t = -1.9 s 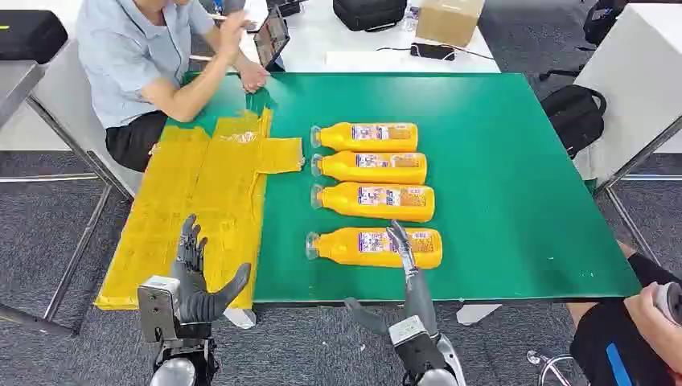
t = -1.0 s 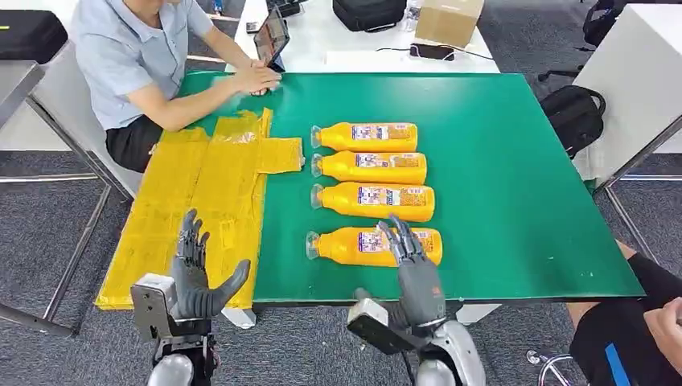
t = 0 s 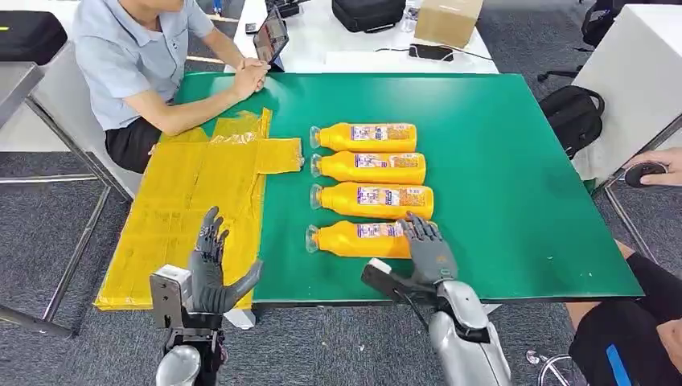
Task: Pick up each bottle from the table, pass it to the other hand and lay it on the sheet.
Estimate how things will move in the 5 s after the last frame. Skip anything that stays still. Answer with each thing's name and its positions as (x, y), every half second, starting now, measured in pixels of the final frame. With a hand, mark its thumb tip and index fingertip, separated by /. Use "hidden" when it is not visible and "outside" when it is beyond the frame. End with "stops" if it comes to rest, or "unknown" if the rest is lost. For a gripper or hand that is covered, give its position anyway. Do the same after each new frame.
orange detergent bottle: (375, 239) (375, 239) (375, 239) (373, 235) (362, 216) (352, 197) (327, 192) (247, 242) (237, 255) (229, 246) (224, 241)
left robot hand: (260, 262)/(216, 208) (262, 261)/(217, 206) (263, 260)/(219, 205) (265, 260)/(221, 204) (269, 263)/(231, 206) (272, 266)/(241, 208) (276, 269)/(250, 208) (279, 273)/(259, 203) (280, 265)/(257, 208) (265, 254)/(252, 218) (253, 246)/(247, 211)
right robot hand: (388, 272)/(400, 221) (386, 267)/(392, 221) (383, 263)/(384, 221) (379, 256)/(376, 218) (369, 242)/(371, 198) (358, 229)/(366, 178) (337, 227)/(345, 171) (275, 273)/(263, 218) (271, 286)/(257, 227) (266, 292)/(245, 219) (296, 317)/(273, 216)
second person's hand: (641, 179)/(626, 164) (643, 186)/(628, 171) (644, 194)/(631, 179) (646, 205)/(636, 190) (653, 233)/(651, 218) (660, 261)/(666, 246) (666, 284)/(678, 269) outside outside outside outside

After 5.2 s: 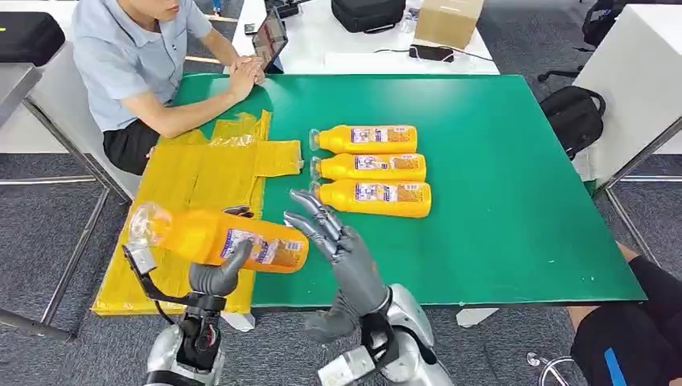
orange detergent bottle: (222, 239) (214, 240) (191, 198) (203, 208) (220, 228) (227, 241) (233, 245) (234, 245) (233, 244) (228, 229) (220, 203)
orange detergent bottle: (373, 198) (373, 198) (373, 198) (373, 198) (373, 198) (373, 198) (374, 199) (375, 199) (385, 220) (392, 237) (391, 244)
left robot hand: (248, 243)/(245, 209) (243, 242)/(237, 211) (205, 221)/(192, 171) (213, 226)/(208, 182) (225, 246)/(227, 203) (231, 261)/(237, 218) (262, 268)/(258, 215) (263, 281)/(264, 227) (199, 226)/(152, 180) (162, 188)/(71, 146) (156, 195)/(53, 152)
right robot hand: (308, 326)/(285, 214) (339, 320)/(314, 204) (387, 342)/(376, 194) (408, 331)/(399, 182) (411, 315)/(403, 177) (408, 297)/(400, 174) (409, 286)/(403, 166) (409, 281)/(401, 163) (378, 262)/(389, 173) (371, 259)/(391, 193) (391, 275)/(404, 219)
human hand on the left: (244, 65)/(260, 62) (244, 65)/(260, 62) (170, 15)/(162, 10) (171, 7)/(161, 0) (208, 28)/(205, 24) (256, 63)/(262, 64) (269, 72)/(277, 72) (293, 127)/(301, 133) (329, 196)/(337, 209) (314, 211)/(320, 225) (264, 198)/(270, 212)
human hand on the right: (261, 62)/(264, 79) (261, 62)/(264, 79) (258, 71)/(260, 86) (258, 72)/(259, 88) (260, 72)/(260, 87) (263, 72)/(262, 87) (266, 75)/(265, 90) (269, 74)/(270, 87) stops
second person's hand: outside outside (635, 312)/(606, 318) (607, 316)/(575, 322) (612, 317)/(584, 324) (637, 317)/(619, 323) outside outside outside outside (671, 179)/(660, 163)

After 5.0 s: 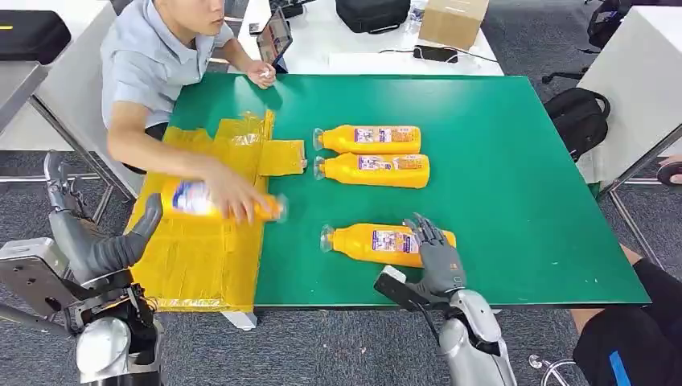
orange detergent bottle: (220, 202) (219, 142) (225, 130) stops
orange detergent bottle: (391, 244) (392, 244) (390, 243) (392, 227) (396, 224) (390, 181) (337, 193) (258, 235) (255, 235) (252, 235) (221, 212)
left robot hand: (156, 195)/(52, 152) (166, 199)/(71, 156) (179, 204)/(95, 160) (196, 209)/(121, 166) (212, 211)/(145, 163) (283, 256)/(248, 186) (301, 271)/(272, 195) (291, 258)/(259, 180) (288, 258)/(254, 192) (285, 257)/(249, 204) (247, 233)/(216, 188)
right robot hand: (392, 276)/(405, 221) (397, 274)/(411, 222) (402, 269)/(416, 215) (408, 263)/(422, 220) (403, 268)/(419, 227) (386, 225)/(416, 183) (350, 237)/(369, 187) (289, 279)/(287, 222) (280, 284)/(280, 220) (271, 288)/(273, 219) (274, 294)/(269, 224)
human hand on the left: (261, 197)/(266, 211) (260, 136)/(267, 147) (269, 126)/(277, 132) (273, 164)/(279, 171) stops
second person's hand: (671, 179)/(660, 163) (658, 180)/(652, 162) (645, 184)/(646, 167) (636, 187)/(637, 172) outside outside outside outside outside (673, 291)/(677, 276) (675, 310)/(669, 309)

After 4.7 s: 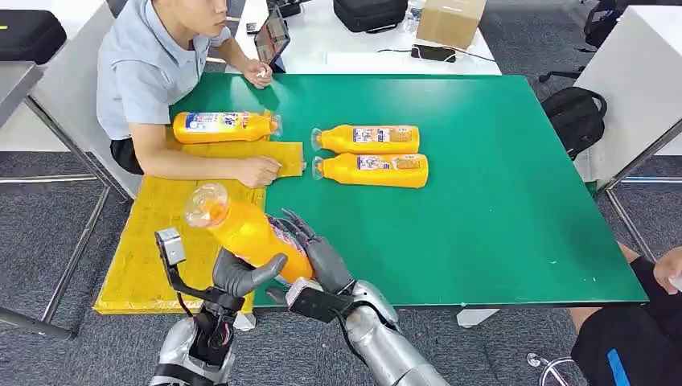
orange detergent bottle: (252, 235) (205, 200) (196, 199) (205, 217) (207, 226) (208, 230) (207, 230) (206, 231) (208, 230) (208, 230) (208, 172)
orange detergent bottle: (372, 171) (372, 171) (372, 171) (372, 171) (372, 171) (372, 171) (372, 171) (377, 186) (376, 237) stops
left robot hand: (285, 257)/(247, 208) (228, 220)/(200, 177) (211, 218)/(198, 177) (216, 237)/(217, 193) (218, 250)/(230, 201) (211, 256)/(229, 201) (236, 251)/(239, 189) (217, 190)/(198, 132) (192, 225)/(163, 170) (197, 230)/(166, 177) (202, 239)/(177, 189)
right robot hand: (269, 290)/(271, 219) (276, 295)/(268, 227) (282, 300)/(267, 232) (286, 302)/(266, 233) (283, 305)/(259, 235) (273, 309)/(245, 239) (270, 313)/(240, 243) (282, 333)/(262, 244) (356, 287)/(364, 223) (369, 285)/(376, 226) (388, 263)/(385, 211)
human hand on the left: (274, 161)/(280, 168) (274, 161)/(280, 168) (273, 160)/(280, 168) (273, 160)/(279, 168) (272, 161)/(278, 168) (269, 158)/(276, 164) (303, 154)/(307, 164) (337, 179)/(340, 194) (331, 221)/(336, 232) (237, 216)/(240, 236) (234, 163)/(239, 177)
second person's hand: (673, 291)/(677, 276) (676, 319)/(664, 325) (664, 320)/(643, 331) (656, 310)/(629, 317) (664, 300)/(637, 308) outside outside outside (664, 195)/(650, 177) (645, 187)/(634, 168) (658, 189)/(648, 166)

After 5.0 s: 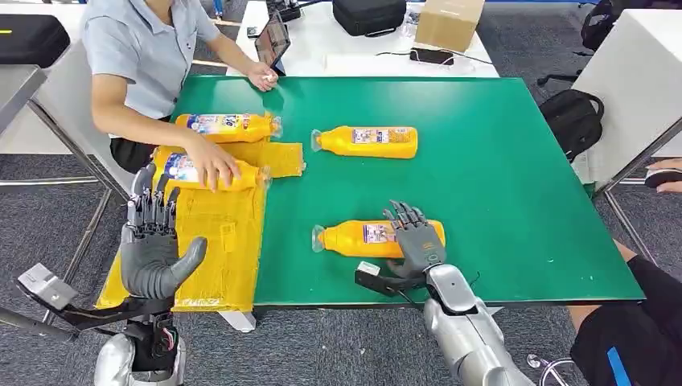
orange detergent bottle: (208, 172) (207, 158) stops
orange detergent bottle: (380, 239) (379, 239) (386, 236) (395, 232) (404, 228) (387, 222) (350, 213) (317, 210) (256, 245) (258, 251) (252, 247)
left robot hand: (202, 239)/(177, 189) (202, 250)/(184, 203) (200, 254)/(183, 207) (197, 255)/(179, 209) (195, 256)/(176, 210) (230, 261)/(196, 205) (273, 277)/(237, 203) (297, 280)/(264, 207) (292, 272)/(262, 195) (292, 265)/(264, 197) (282, 259)/(253, 213)
right robot hand: (388, 263)/(385, 211) (386, 263)/(384, 210) (394, 261)/(394, 212) (404, 257)/(406, 213) (413, 254)/(419, 215) (391, 259)/(402, 216) (352, 251)/(372, 206) (318, 247)/(342, 199) (288, 287)/(276, 225) (279, 289)/(277, 230) (269, 290)/(265, 224)
human hand on the left: (234, 163)/(239, 177) (234, 137)/(237, 152) (217, 154)/(220, 168) (197, 180)/(200, 194) (177, 207)/(179, 221) (178, 206)/(176, 220) (186, 210)/(182, 223) (184, 210)/(183, 223) (185, 210)/(183, 223) (185, 210)/(183, 223) (173, 213)/(167, 225)

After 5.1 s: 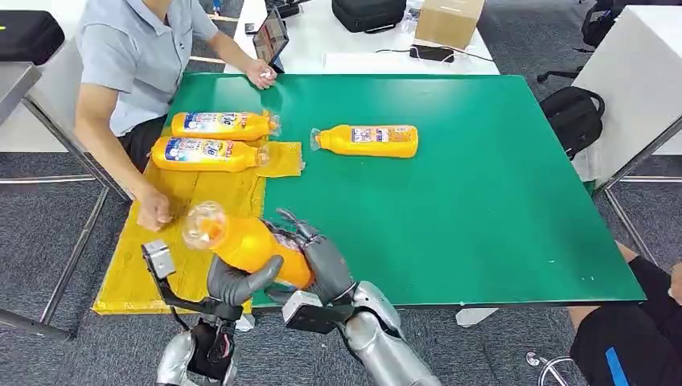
orange detergent bottle: (250, 246) (229, 220) (207, 205) (189, 171) (190, 187) (212, 207) (234, 228) (243, 236) stops
orange detergent bottle: (367, 141) (367, 141) (367, 141) (367, 141) (367, 141) (367, 141) (367, 141) (367, 141) (367, 141) (370, 145) (386, 168)
left robot hand: (280, 258)/(250, 216) (260, 232)/(221, 200) (234, 218)/(183, 192) (216, 190)/(198, 142) (211, 207)/(210, 161) (224, 226)/(236, 179) (238, 244)/(262, 197) (242, 235)/(255, 186) (242, 208)/(225, 157) (226, 188)/(177, 138) (151, 203)/(58, 163)
right robot hand: (266, 290)/(263, 223) (248, 331)/(231, 247) (244, 355)/(211, 268) (247, 359)/(209, 268) (248, 360)/(209, 268) (253, 358)/(212, 265) (258, 355)/(215, 262) (257, 356)/(220, 264) (251, 359)/(226, 268) (266, 348)/(253, 262) (363, 281)/(364, 215)
human hand on the left: (170, 213)/(164, 225) (147, 200)/(137, 217) (140, 193)/(125, 212) (127, 199)/(113, 216) (132, 197)/(118, 216) (136, 200)/(121, 218) (139, 203)/(125, 220) (137, 202)/(123, 219) (130, 199)/(118, 216) (157, 194)/(147, 210) (317, 177)/(314, 192)
second person's hand: outside outside outside (679, 347)/(661, 360) (655, 337)/(628, 347) (660, 326)/(633, 335) (665, 316)/(638, 323) outside outside outside (671, 174)/(663, 162)

